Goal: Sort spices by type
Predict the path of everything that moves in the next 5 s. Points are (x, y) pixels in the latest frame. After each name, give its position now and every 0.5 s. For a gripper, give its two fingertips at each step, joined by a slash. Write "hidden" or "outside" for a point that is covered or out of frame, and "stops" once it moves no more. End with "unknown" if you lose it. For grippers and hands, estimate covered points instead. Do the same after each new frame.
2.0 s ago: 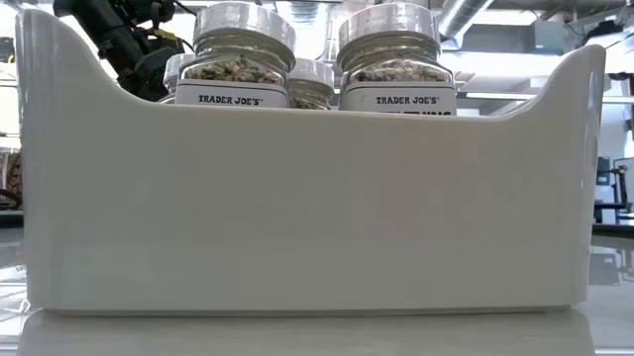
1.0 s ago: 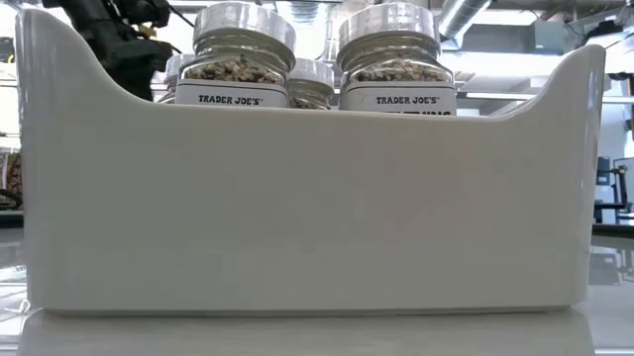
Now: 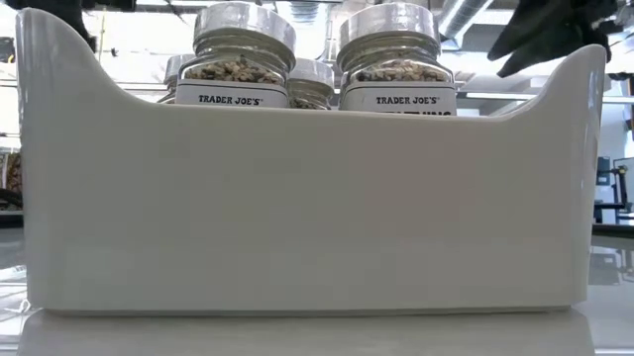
left gripper: (57, 109)/(103, 101) (45, 126)/(94, 118) (34, 143)/(84, 135) (24, 152)/(69, 146) outside outside outside outside outside (39, 110)/(71, 110) (134, 166)/(168, 166)
right gripper: (489, 58)/(499, 76) (488, 72)/(497, 87) (484, 83)/(493, 96) (471, 90)/(483, 101) (468, 89)/(479, 101) (469, 88)/(481, 99) (471, 86)/(482, 98) stops

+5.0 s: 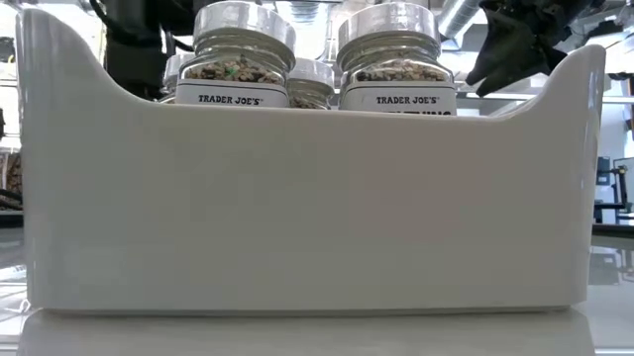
left gripper: (134, 166)/(168, 166) (147, 156)/(199, 156) (161, 114)/(217, 112) (160, 98)/(229, 92) (149, 112)/(222, 108) (146, 134)/(210, 133) (151, 153)/(203, 152) (157, 167)/(196, 164) (178, 149)/(209, 145) (223, 91)/(253, 87) (251, 103)/(281, 99)
right gripper: (467, 83)/(478, 95) (465, 81)/(477, 94) (464, 110)/(474, 119) (481, 114)/(488, 117) (493, 102)/(498, 105) stops

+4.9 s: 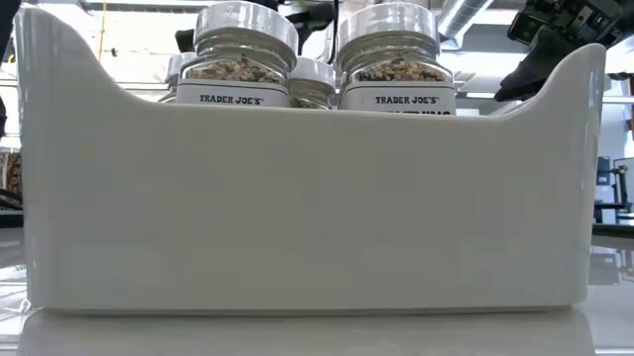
left gripper: (252, 101)/(281, 97) (249, 110)/(279, 106) (248, 116)/(277, 112) (252, 118)/(281, 114) (250, 116)/(279, 112) (240, 111)/(285, 107) (241, 109)/(287, 105) (256, 118)/(292, 114) (265, 123)/(294, 119) (262, 120)/(292, 116) (267, 118)/(297, 114)

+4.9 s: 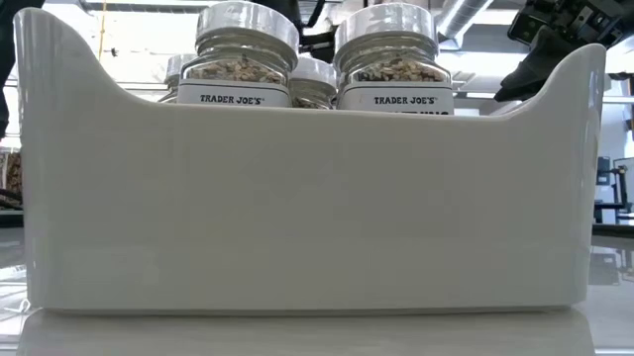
left gripper: (266, 118)/(295, 114) (274, 121)/(302, 117) (282, 123)/(309, 119) (290, 128)/(316, 124) (299, 134)/(323, 130) (309, 141)/(332, 137) (313, 143)/(337, 139) (312, 142)/(336, 138) (317, 136)/(341, 133) (303, 133)/(335, 129) (295, 131)/(337, 127)

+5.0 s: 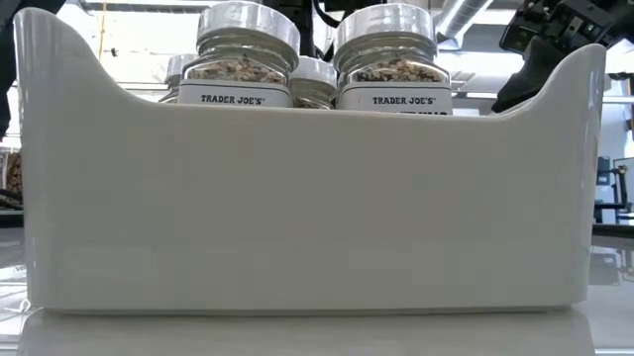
left gripper: (295, 131)/(337, 127) (266, 77)/(313, 65) (271, 75)/(327, 63) (220, 103)/(271, 88) (138, 107)/(187, 100) (132, 150)/(178, 144) (151, 148)/(190, 140) (202, 119)/(236, 109) (252, 90)/(283, 77) (294, 46)/(316, 41) (314, 19)/(331, 19)
right gripper: (491, 109)/(496, 112) (491, 109)/(496, 112) (491, 109)/(496, 112) (476, 96)/(481, 103) (430, 73)/(435, 92) (385, 76)/(393, 93) (372, 61)/(380, 78) (368, 59)/(377, 74) (363, 58)/(375, 70) (357, 43)/(369, 55) (346, 30)/(358, 42)

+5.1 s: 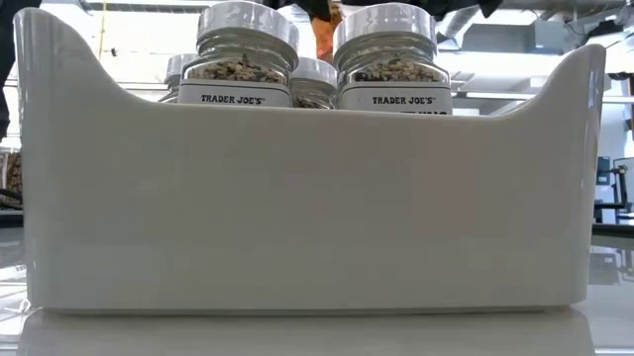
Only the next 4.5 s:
orange spice packet: (338, 35) (342, 32) (344, 28) (347, 24) (403, 42) (472, 49) (512, 7) hidden hidden hidden
left gripper: (313, 20)/(330, 20) (317, 20)/(334, 20) (320, 15)/(337, 16) (321, 14)/(338, 16) (296, 20)/(317, 20) (264, 47)/(294, 39) (216, 93)/(249, 79) (184, 119)/(216, 104) stops
right gripper: (343, 30)/(355, 42) (345, 28)/(353, 36) (345, 22)/(351, 28) (342, 17)/(349, 24) (396, 31)/(403, 36) (466, 33)/(472, 37) outside outside outside outside

